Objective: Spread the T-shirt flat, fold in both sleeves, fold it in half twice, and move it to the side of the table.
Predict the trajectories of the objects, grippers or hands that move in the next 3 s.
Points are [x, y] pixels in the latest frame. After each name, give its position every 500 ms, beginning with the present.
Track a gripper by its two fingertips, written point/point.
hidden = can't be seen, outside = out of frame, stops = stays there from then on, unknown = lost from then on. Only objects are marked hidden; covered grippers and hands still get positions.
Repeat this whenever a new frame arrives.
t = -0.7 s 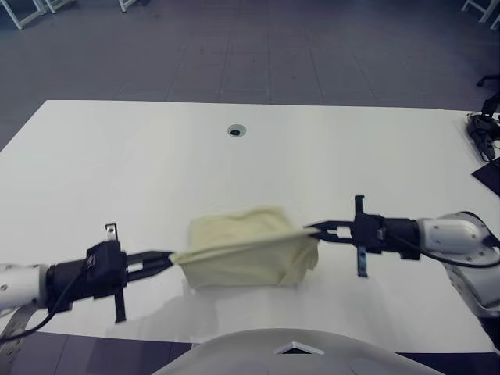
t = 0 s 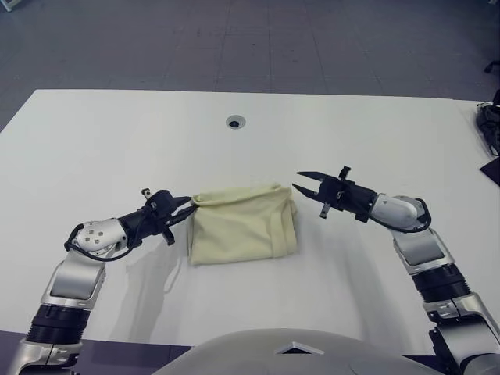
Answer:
pale yellow T-shirt: [242, 225] [242, 225] [243, 220] [348, 209] [437, 234] [436, 241] [436, 241]
left gripper: [191, 198]/[198, 205] [157, 170]/[181, 183] [162, 165]/[201, 187] [167, 166]/[209, 191] [184, 172]/[227, 197] [189, 123]/[243, 139] [157, 134]/[214, 139]
right gripper: [292, 184]/[296, 173] [250, 220]/[256, 189] [221, 213]/[225, 173] [341, 187]/[388, 175] [440, 190]/[494, 194] [360, 130]/[423, 125] [344, 145]/[401, 142]

